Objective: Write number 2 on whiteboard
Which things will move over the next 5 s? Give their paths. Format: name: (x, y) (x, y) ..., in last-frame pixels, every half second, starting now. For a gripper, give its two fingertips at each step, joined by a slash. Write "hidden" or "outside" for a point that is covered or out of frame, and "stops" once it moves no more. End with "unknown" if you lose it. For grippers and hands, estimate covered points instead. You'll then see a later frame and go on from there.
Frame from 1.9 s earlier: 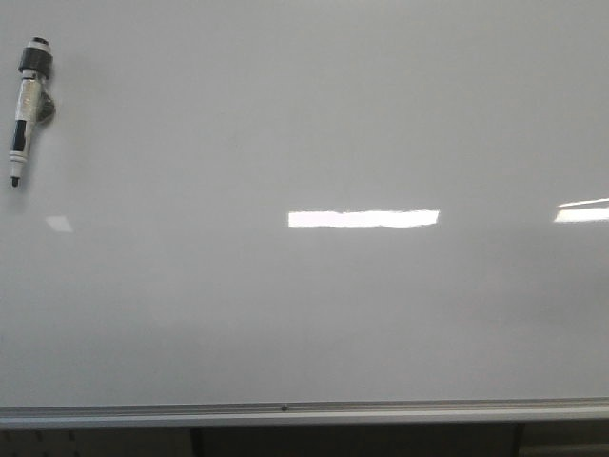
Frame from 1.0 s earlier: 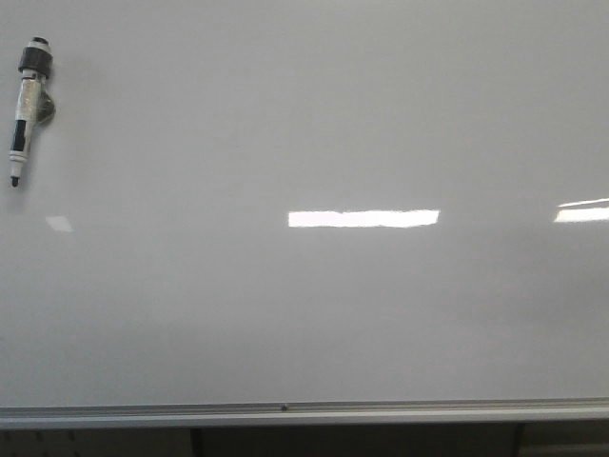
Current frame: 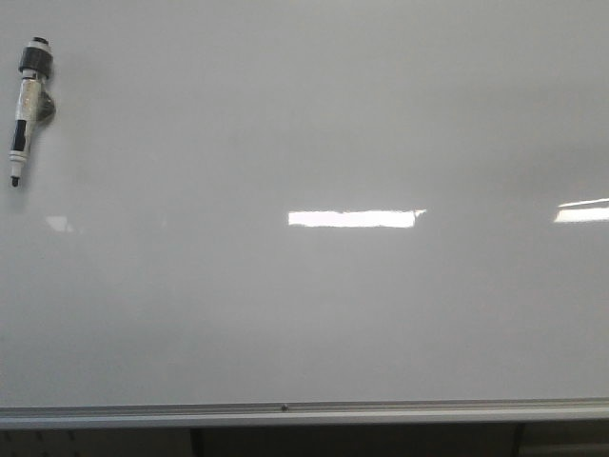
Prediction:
black and white marker with taped magnet: (30, 107) (30, 107) (30, 107) (30, 107) (30, 107) (48, 86) (69, 60) (91, 34) (121, 24) (128, 22) (134, 22)
left gripper: outside outside outside (29, 126)/(4, 119) (68, 145)/(14, 138) (69, 141)/(21, 126) (57, 129)/(27, 106) (45, 117)/(32, 85) (63, 122)/(51, 85) (70, 122)/(57, 84) (76, 120)/(62, 82)
right gripper: outside outside outside outside outside outside outside outside outside (226, 17)/(195, 4) (245, 20)/(212, 7)

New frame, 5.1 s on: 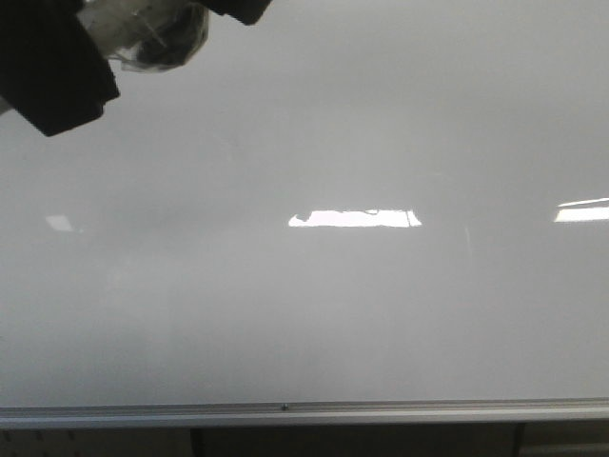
black and white marker with taped magnet: (136, 22) hidden hidden hidden (594, 50) (570, 29) (546, 7) (565, 37) (584, 67) (562, 68) (503, 124)
left gripper: (78, 120)/(63, 82) outside outside outside outside outside outside outside outside outside (90, 13)/(152, 6)
right gripper: (250, 21)/(217, 8) outside outside outside outside outside (567, 27)/(558, 4) (584, 45)/(576, 14) (601, 64)/(594, 24) (605, 98)/(598, 66) (607, 152)/(582, 82)

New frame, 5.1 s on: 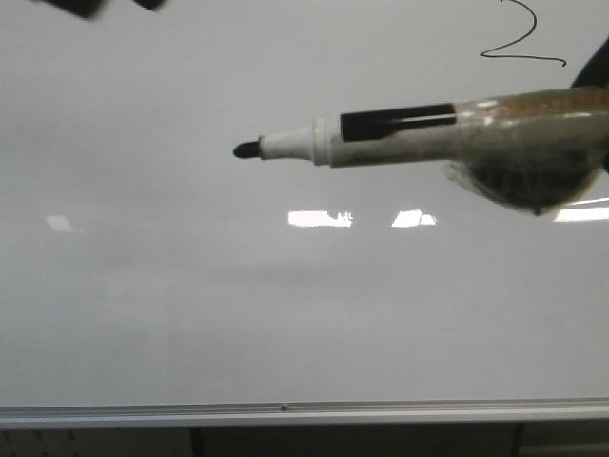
black and white marker with taped magnet: (490, 136) (490, 124) (425, 114) (293, 94) hidden hidden (2, 82) (3, 130) (4, 142) stops
left gripper: (90, 13)/(152, 6) (359, 156)/(373, 117) (342, 155)/(328, 128) (226, 122)/(221, 97) outside outside (15, 124)/(3, 120) (24, 132)/(9, 144) (10, 107)/(0, 124) outside outside
right gripper: (607, 164)/(579, 86) (598, 159)/(569, 75) (598, 158)/(569, 74) outside outside outside outside outside outside outside outside

